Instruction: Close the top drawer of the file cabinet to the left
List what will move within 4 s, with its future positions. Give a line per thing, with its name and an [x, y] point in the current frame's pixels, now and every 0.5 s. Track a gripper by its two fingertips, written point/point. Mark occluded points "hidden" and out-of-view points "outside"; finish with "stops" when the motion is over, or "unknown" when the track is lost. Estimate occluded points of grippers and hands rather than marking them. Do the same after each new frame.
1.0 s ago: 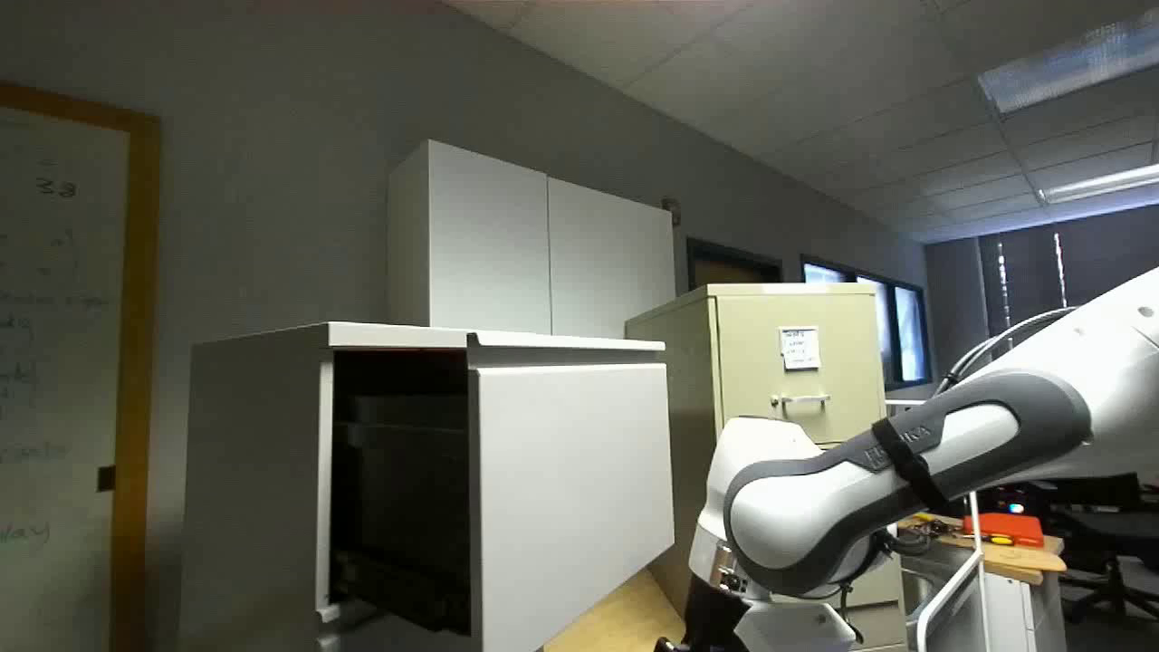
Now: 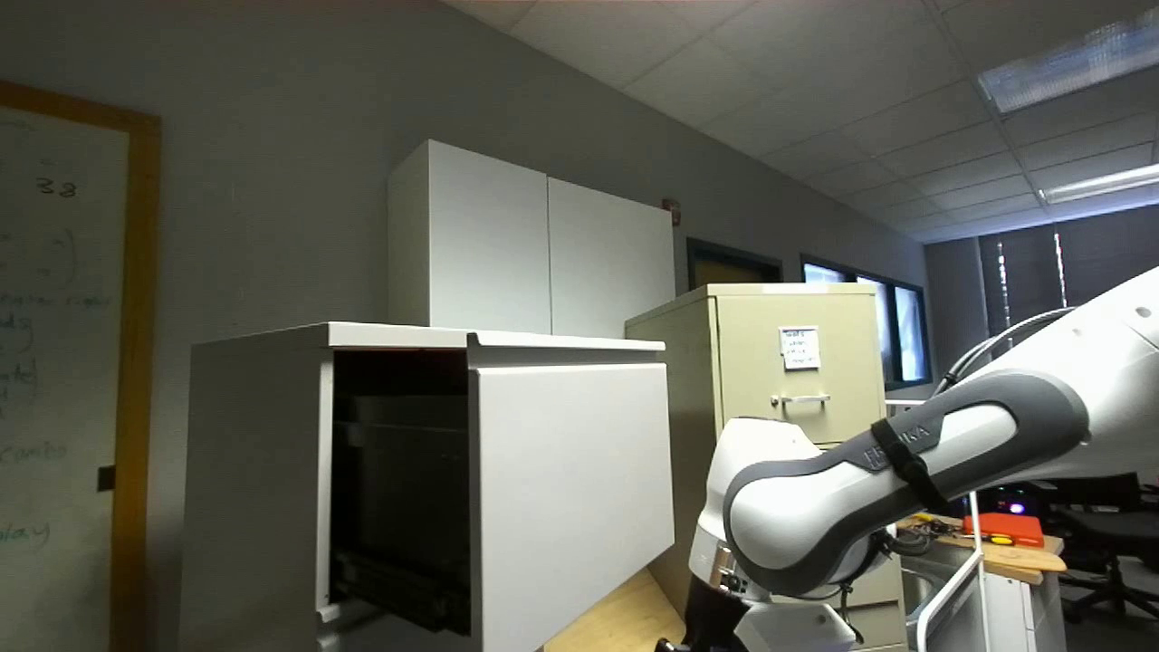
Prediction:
white file cabinet drawer: [513, 482] [513, 482] [513, 482] [513, 482] [511, 482] [498, 481] [472, 477] [448, 471] [433, 468]
gripper: outside outside [714, 644]/outside [677, 556]/[652, 558] [617, 492]/[617, 492] [571, 470]/[571, 470] [509, 466]/[508, 466] [443, 458]/[442, 458] [395, 443]/[394, 442]

